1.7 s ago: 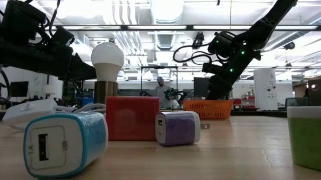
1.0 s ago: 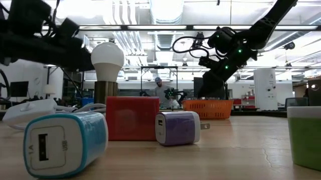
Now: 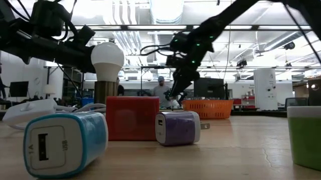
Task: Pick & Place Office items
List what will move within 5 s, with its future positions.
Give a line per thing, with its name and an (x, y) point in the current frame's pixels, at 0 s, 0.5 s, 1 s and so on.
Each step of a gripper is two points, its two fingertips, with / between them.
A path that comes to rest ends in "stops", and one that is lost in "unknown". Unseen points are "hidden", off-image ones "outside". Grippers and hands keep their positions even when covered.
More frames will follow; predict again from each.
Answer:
dark blue marker: hidden hidden hidden hidden hidden hidden hidden hidden hidden (142, 85) (126, 74)
robot's right gripper: (172, 96)/(171, 96) (164, 93)/(161, 96) (163, 94)/(162, 97) (165, 100)/(163, 103) (167, 113)/(165, 114) (167, 117)/(165, 117) (165, 117)/(165, 117) (166, 116)/(165, 115) (159, 98)/(159, 98) (147, 88)/(146, 88) (132, 77)/(131, 76)

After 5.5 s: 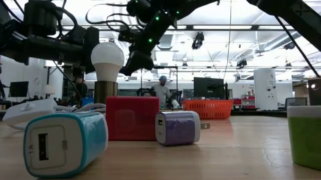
robot's left gripper: (112, 65)/(118, 59) (110, 71)/(117, 64) (112, 69)/(115, 65) (112, 68)/(114, 67) (113, 69)/(114, 68) (113, 69)/(114, 68) (113, 69)/(114, 68) (111, 76)/(112, 76) (105, 92)/(106, 92) (103, 99)/(104, 99) (105, 98)/(106, 98)
robot's right gripper: (127, 74)/(127, 70) (124, 71)/(123, 67) (123, 70)/(123, 66) (121, 69)/(121, 65) (121, 67)/(121, 66) (122, 68)/(122, 67) (124, 71)/(124, 65) (134, 60)/(134, 55) (144, 28)/(144, 28) (171, 22)/(171, 23) (179, 47)/(178, 47)

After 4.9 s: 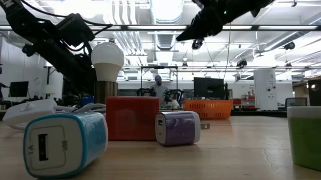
red USB charger: (133, 118) (133, 118) (133, 118) (131, 118) (124, 118) (124, 118) (124, 118) (124, 118) (124, 118) (122, 63) (151, 62)
purple and white USB charger: (179, 129) (179, 129) (179, 129) (179, 129) (179, 129) (179, 129) (179, 129) (182, 127) (190, 129) stops
robot's left gripper: (104, 98)/(105, 98) (103, 96)/(107, 97) (107, 77)/(111, 78) (108, 60)/(110, 61) (104, 61)/(105, 61) (103, 62)/(104, 63) stops
robot's right gripper: (176, 41)/(176, 41) (189, 57)/(184, 60) (201, 42)/(187, 52) (172, 77)/(158, 87) (145, 99)/(134, 105) (134, 87)/(129, 97) (125, 104)/(126, 110) (130, 126)/(129, 127) (130, 129)/(129, 127) (126, 76)/(127, 75) (160, 38)/(160, 38)

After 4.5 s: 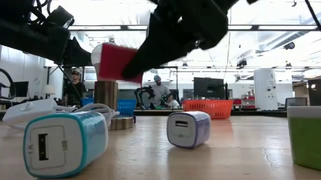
red USB charger: (122, 63) (151, 62) (181, 60) (195, 67) (199, 79) (204, 92) (208, 96) (209, 99) stops
robot's right gripper: (126, 76)/(127, 75) (160, 38)/(160, 38) (183, 52)/(182, 53) (200, 82)/(201, 82) (204, 103)/(205, 103) (204, 99)/(206, 98) (211, 104)/(212, 103) (209, 102)/(212, 101) (203, 85)/(206, 84) (218, 73)/(212, 77) (220, 74)/(203, 79)

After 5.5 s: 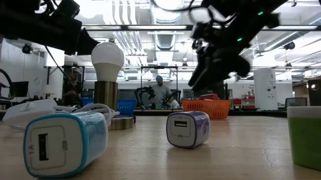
orange plastic basket: (206, 109) (206, 109) (208, 109) (210, 109) (216, 109) stops
teal marker: hidden hidden hidden hidden hidden hidden hidden hidden (175, 110) (169, 113) (165, 116)
robot's left gripper: (108, 51)/(111, 51) (108, 54)/(110, 54) (107, 55)/(110, 56) (107, 56)/(109, 57) (106, 58)/(108, 59) stops
robot's right gripper: (194, 91)/(190, 86) (179, 98)/(178, 95) (168, 107)/(168, 107) (178, 110)/(178, 110) (188, 114)/(188, 114) (179, 107)/(179, 107) (177, 108)/(177, 108) (180, 113)/(180, 113) (187, 119)/(187, 119) (173, 107)/(173, 107) (167, 95)/(166, 95)

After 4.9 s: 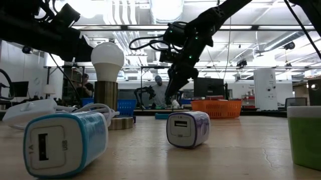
robot's right gripper: (168, 96)/(166, 95) (170, 98)/(170, 98) (170, 97)/(170, 97) (172, 98)/(170, 99) (165, 108)/(163, 110) (167, 109)/(166, 111) (177, 111)/(174, 114) (192, 107)/(189, 112) (179, 96)/(177, 100) (173, 97)/(177, 102) (184, 114)/(189, 117)

